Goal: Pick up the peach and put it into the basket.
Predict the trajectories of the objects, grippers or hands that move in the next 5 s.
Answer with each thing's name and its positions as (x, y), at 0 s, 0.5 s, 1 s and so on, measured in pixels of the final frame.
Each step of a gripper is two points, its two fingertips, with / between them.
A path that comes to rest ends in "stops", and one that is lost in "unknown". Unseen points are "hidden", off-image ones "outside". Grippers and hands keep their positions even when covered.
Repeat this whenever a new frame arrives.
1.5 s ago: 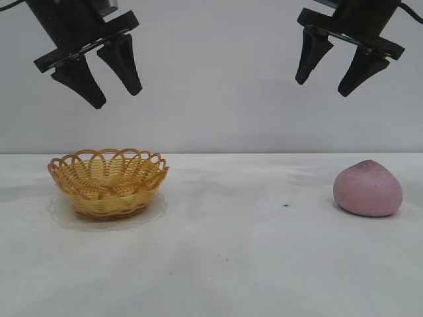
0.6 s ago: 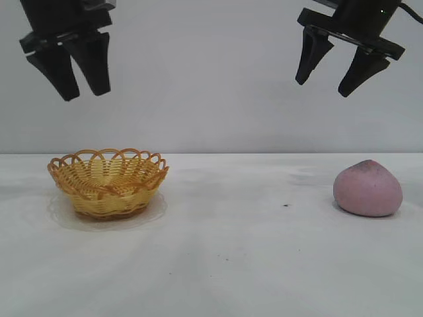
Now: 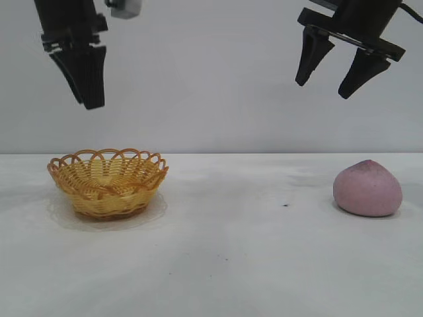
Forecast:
yellow wicker basket: (108, 184) (112, 183) (116, 182) (150, 156) (200, 85) (205, 137) (228, 172) (239, 184) stops
robot's left gripper: (90, 108)/(96, 112) (99, 153)/(103, 158) (108, 176)/(109, 177) (122, 138)/(122, 138) (151, 84)/(151, 84) (146, 144)/(146, 144) (168, 178)/(168, 178) (171, 203)/(189, 191) (155, 162)/(190, 141) (61, 109)/(91, 109) outside/(1, 92)

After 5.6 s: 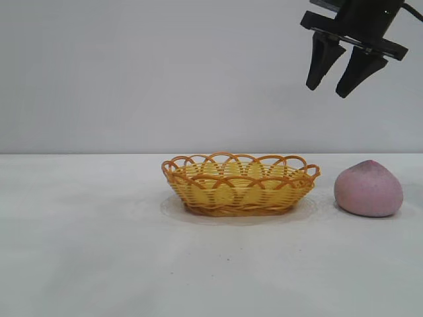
pink peach: (368, 190) (368, 190) (368, 190) (368, 190) (368, 190) (368, 190) (368, 190) (368, 190) (362, 164) (313, 114) (243, 133)
robot's right gripper: (310, 94)/(331, 100) (311, 94)/(332, 100) (312, 96)/(333, 102) (315, 88)/(336, 95) (341, 67)/(360, 73) (360, 93)/(382, 100) (365, 134)/(386, 139) (362, 185)/(378, 188) (367, 170)/(367, 170) (322, 97)/(322, 97) (237, 133)/(237, 133)

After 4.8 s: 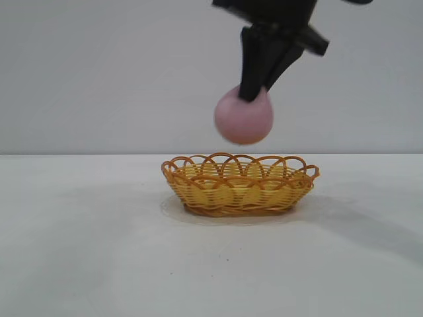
pink peach: (244, 115) (242, 173) stops
robot's right gripper: (248, 106)/(248, 106) (234, 162)/(247, 163) (229, 138)/(253, 141) (304, 107)/(326, 109) (412, 105)/outside outside outside outside stops

